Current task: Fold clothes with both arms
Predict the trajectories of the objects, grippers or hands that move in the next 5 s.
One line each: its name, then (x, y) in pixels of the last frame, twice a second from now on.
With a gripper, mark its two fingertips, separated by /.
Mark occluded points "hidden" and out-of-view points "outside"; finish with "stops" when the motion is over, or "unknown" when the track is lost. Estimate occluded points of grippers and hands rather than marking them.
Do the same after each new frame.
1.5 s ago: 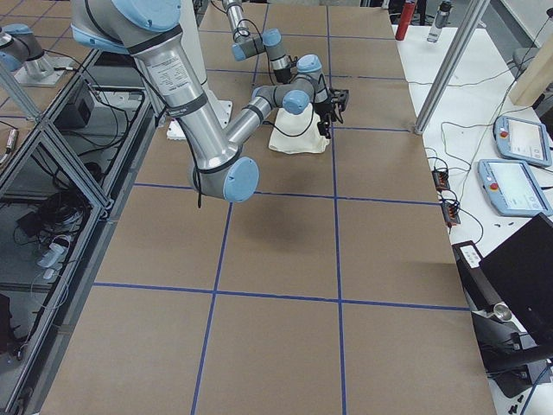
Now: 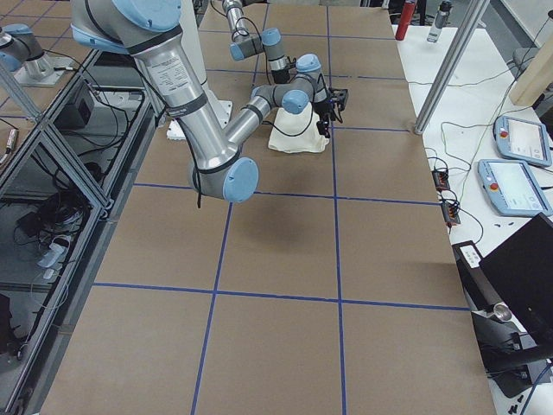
robot's left gripper: (289, 102)/(289, 109) (282, 106)/(282, 114) (281, 103)/(280, 111) (292, 83)/(290, 91) (307, 47)/(301, 56) (319, 11)/(310, 21) outside/(305, 4) outside outside outside outside
robot's right gripper: (333, 122)/(328, 137) (333, 123)/(327, 138) (332, 123)/(327, 139) (330, 124)/(327, 140) (333, 137)/(336, 154) (322, 187)/(331, 209) (283, 240)/(284, 268) (259, 259)/(256, 289) (260, 258)/(259, 288) (258, 260)/(255, 290) (262, 263)/(259, 292)

